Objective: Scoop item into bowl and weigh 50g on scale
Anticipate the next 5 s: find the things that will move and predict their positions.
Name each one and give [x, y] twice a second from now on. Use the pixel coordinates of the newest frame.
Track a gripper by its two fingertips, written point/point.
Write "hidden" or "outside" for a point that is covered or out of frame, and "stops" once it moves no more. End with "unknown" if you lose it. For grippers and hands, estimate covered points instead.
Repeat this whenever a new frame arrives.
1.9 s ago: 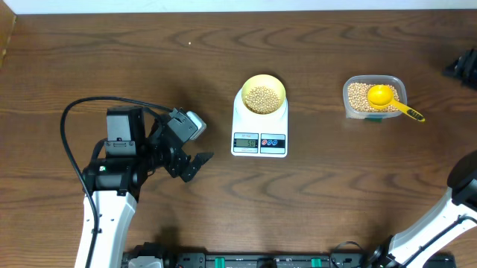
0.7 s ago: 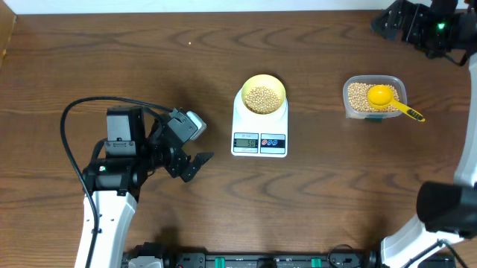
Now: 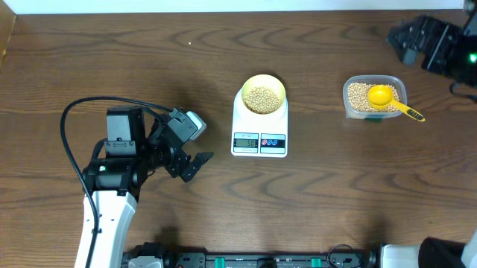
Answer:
robot's right gripper: [391, 35]/[432, 48] [396, 74]/[442, 82] [437, 72]/outside [400, 72]/[456, 70] [384, 115]/[438, 112] [366, 134]/[418, 127] [363, 141]/[412, 136] [365, 145]/[412, 142] [378, 146]/[423, 153] stops

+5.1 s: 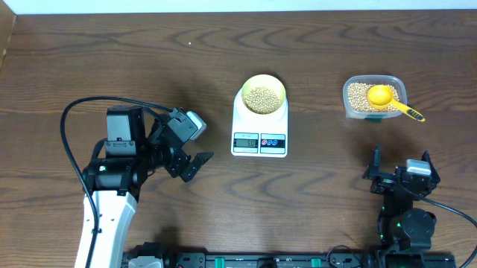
robot's left gripper: [187, 125]/[211, 154] [187, 125]/[211, 154] [187, 125]/[211, 154] [187, 125]/[211, 154] [184, 123]/[209, 154] [154, 110]/[193, 128] [140, 131]/[181, 137] [135, 142]/[175, 143] [134, 148]/[173, 147] stops

